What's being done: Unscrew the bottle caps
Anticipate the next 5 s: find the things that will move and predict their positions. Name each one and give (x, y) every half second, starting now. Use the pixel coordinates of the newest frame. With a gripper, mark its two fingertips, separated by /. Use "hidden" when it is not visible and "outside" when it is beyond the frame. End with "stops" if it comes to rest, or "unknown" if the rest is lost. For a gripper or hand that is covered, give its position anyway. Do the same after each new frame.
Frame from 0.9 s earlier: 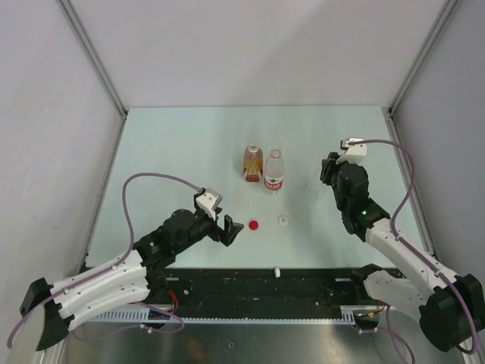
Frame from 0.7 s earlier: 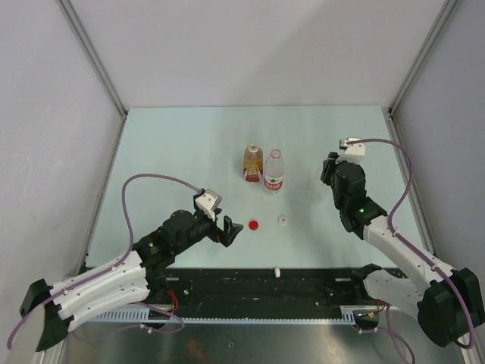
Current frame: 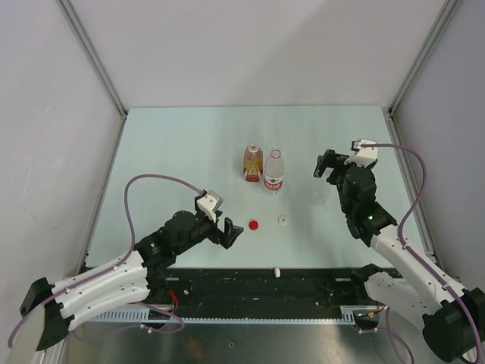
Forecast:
robot's left gripper: (223, 213)/(242, 228) (223, 214)/(243, 229) (223, 216)/(243, 230) (211, 204)/(235, 212) (199, 198)/(224, 203) (198, 189)/(225, 195) (194, 190)/(219, 196) (205, 200)/(229, 205) (204, 205)/(228, 213) (205, 206)/(229, 215) (194, 200)/(220, 207)
robot's right gripper: (321, 156)/(348, 161) (319, 155)/(346, 159) (312, 157)/(338, 159) (302, 163)/(326, 160) (297, 172)/(319, 167) (287, 186)/(308, 181) (286, 198)/(306, 194) (288, 200)/(310, 196) (288, 197)/(309, 192) (298, 181)/(321, 175) (323, 168)/(352, 170)

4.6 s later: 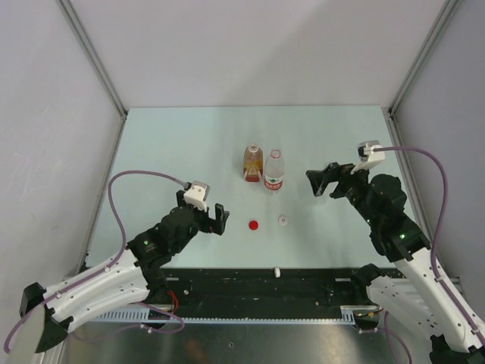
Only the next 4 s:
robot's left gripper: (203, 203)/(228, 212) (191, 199)/(218, 206) (190, 201)/(217, 207) (195, 206)/(222, 213) (192, 199)/(219, 204) (190, 199)/(217, 204) (193, 200)/(220, 205) stops
robot's right gripper: (309, 171)/(334, 167) (323, 174)/(351, 177) (320, 188)/(347, 192) (319, 190)/(345, 193) (318, 189)/(344, 193) (316, 190)/(342, 193) (314, 191)/(340, 194) stops

